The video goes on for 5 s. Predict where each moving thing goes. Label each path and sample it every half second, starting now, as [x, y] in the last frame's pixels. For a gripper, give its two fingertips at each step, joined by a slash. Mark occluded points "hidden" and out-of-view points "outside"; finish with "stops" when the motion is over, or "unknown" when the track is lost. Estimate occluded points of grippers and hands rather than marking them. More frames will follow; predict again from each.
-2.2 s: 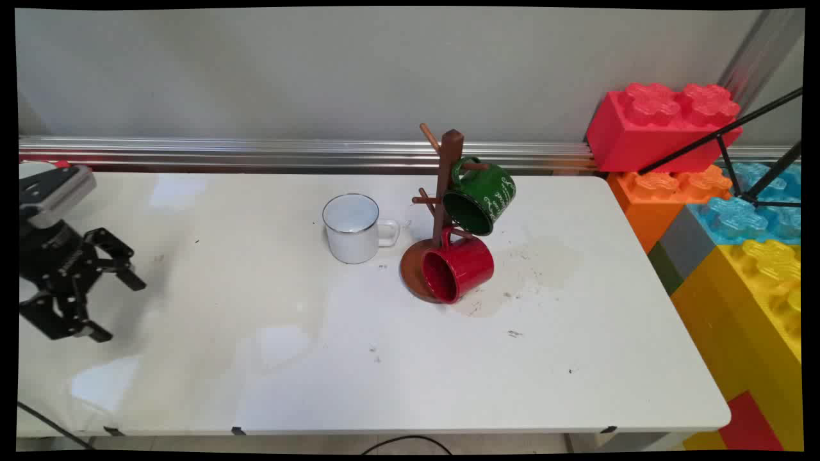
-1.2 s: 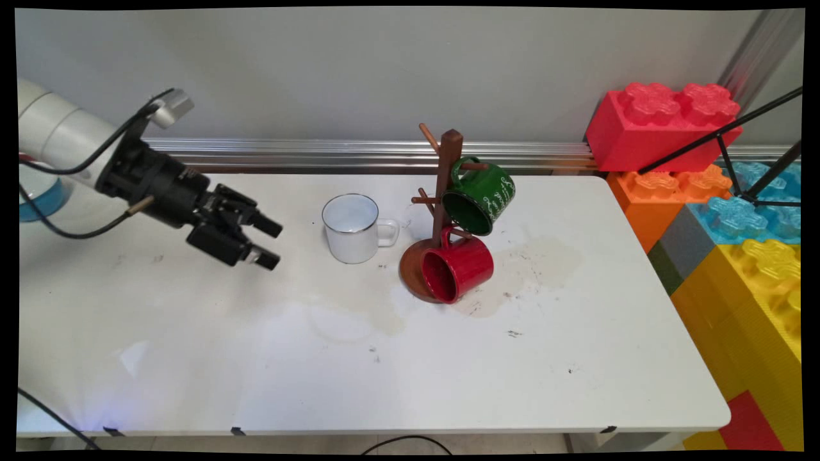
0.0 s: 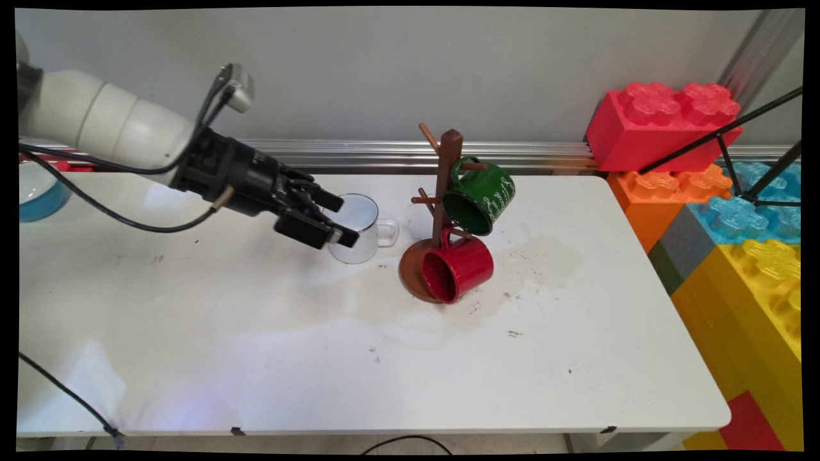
black robot gripper: [355, 241]/[341, 205] [392, 249]/[374, 226] [428, 258]/[408, 247] [452, 262]/[429, 255] [473, 265]/[448, 261] [491, 260]/[465, 258] [507, 251]/[481, 250] [520, 241]/[493, 241] [528, 232]/[500, 232] [535, 222]/[506, 222] [538, 216]/[507, 216]

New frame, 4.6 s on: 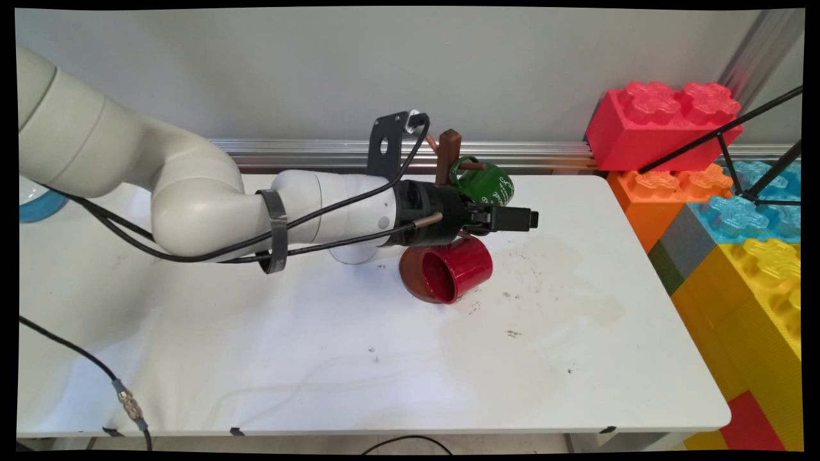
green mug with white lettering: [479, 199] [479, 199] [479, 199] [484, 195] [491, 189] [488, 191] [487, 194] [489, 196] [493, 199] [497, 202] [504, 206]
black robot gripper: [537, 220]/[507, 220] [538, 215]/[507, 215] [537, 213]/[507, 214] [527, 212]/[506, 211] [510, 213]/[504, 210] [505, 216]/[500, 213] [504, 218]/[498, 214] [505, 216]/[500, 213] [508, 214]/[503, 213] [511, 214]/[506, 213] [517, 216]/[512, 216]

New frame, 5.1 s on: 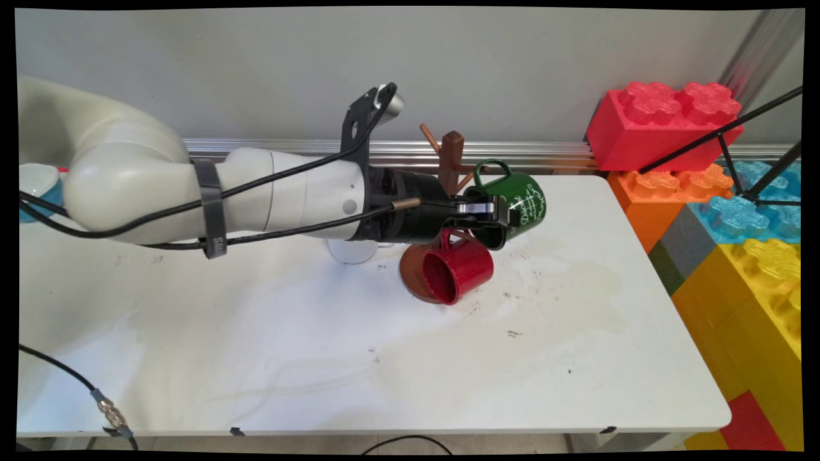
green mug with white lettering: [506, 207] [510, 217] [511, 227] [499, 234] [484, 242] [462, 249] [437, 256] [409, 262] [365, 282] [331, 293] [321, 293]
black robot gripper: [519, 216]/[514, 216] [524, 222]/[519, 222] [527, 227]/[522, 227] [514, 233]/[509, 233] [497, 239]/[493, 239] [472, 246]/[468, 246] [441, 252]/[438, 251] [412, 263]/[410, 260] [362, 287]/[363, 282] [323, 302]/[326, 297] [310, 305]/[312, 300]

